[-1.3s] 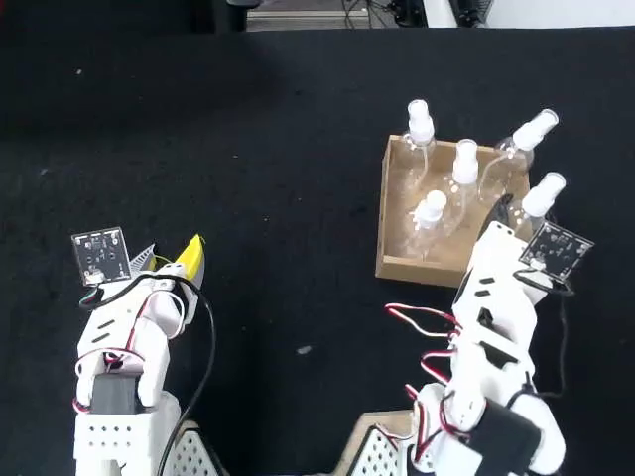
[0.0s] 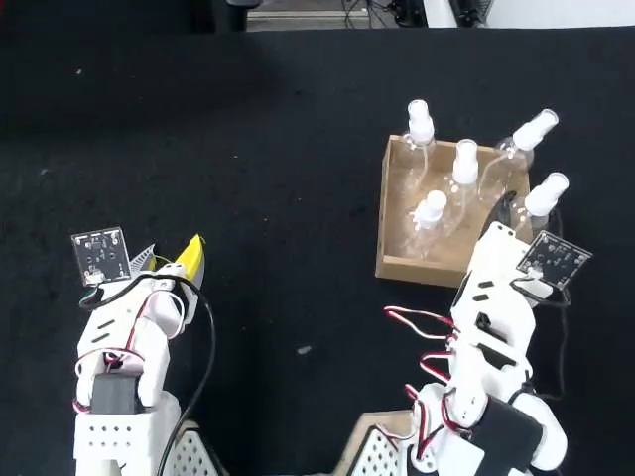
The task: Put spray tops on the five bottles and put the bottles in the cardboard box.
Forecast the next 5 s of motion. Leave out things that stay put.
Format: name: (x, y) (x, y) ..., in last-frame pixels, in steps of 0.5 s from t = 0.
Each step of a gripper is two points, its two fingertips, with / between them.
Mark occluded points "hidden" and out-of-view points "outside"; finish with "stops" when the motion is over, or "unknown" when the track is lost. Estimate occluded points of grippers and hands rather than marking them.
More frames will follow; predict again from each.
clear spray bottle with white top: (527, 215) (527, 215) (527, 215) (526, 213) (528, 213) (526, 219) (522, 227) (517, 235) (515, 238) stops
right gripper: (516, 191)/(556, 207) (516, 191)/(556, 207) (516, 191)/(556, 207) (515, 190)/(554, 205) (516, 190)/(555, 206) (516, 194)/(554, 210) (513, 197)/(551, 215) (511, 201)/(549, 220) (510, 204)/(548, 223) (511, 206)/(558, 229) (511, 209)/(566, 234)

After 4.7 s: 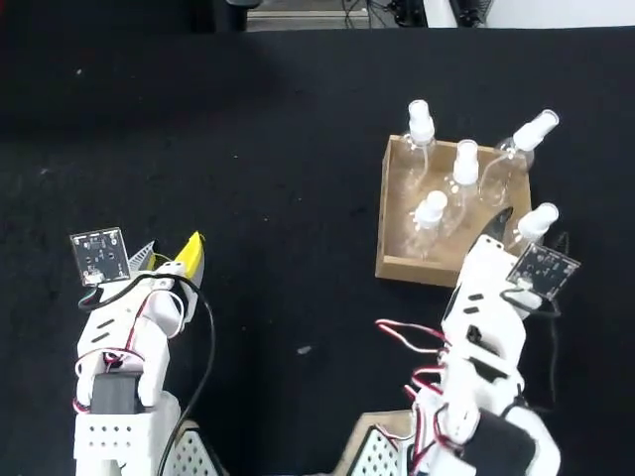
left gripper: (154, 241)/(197, 232) (154, 241)/(197, 232) (154, 241)/(197, 232) (154, 241)/(191, 233) (154, 248)/(174, 244) (155, 258)/(163, 257) (156, 255)/(164, 254) (148, 289)/(155, 289) stops
right gripper: (513, 207)/(566, 233) (510, 210)/(566, 234) (506, 222)/(561, 247) (490, 251)/(543, 272) (472, 281)/(506, 291) (462, 288)/(473, 291) (446, 288)/(455, 288) stops

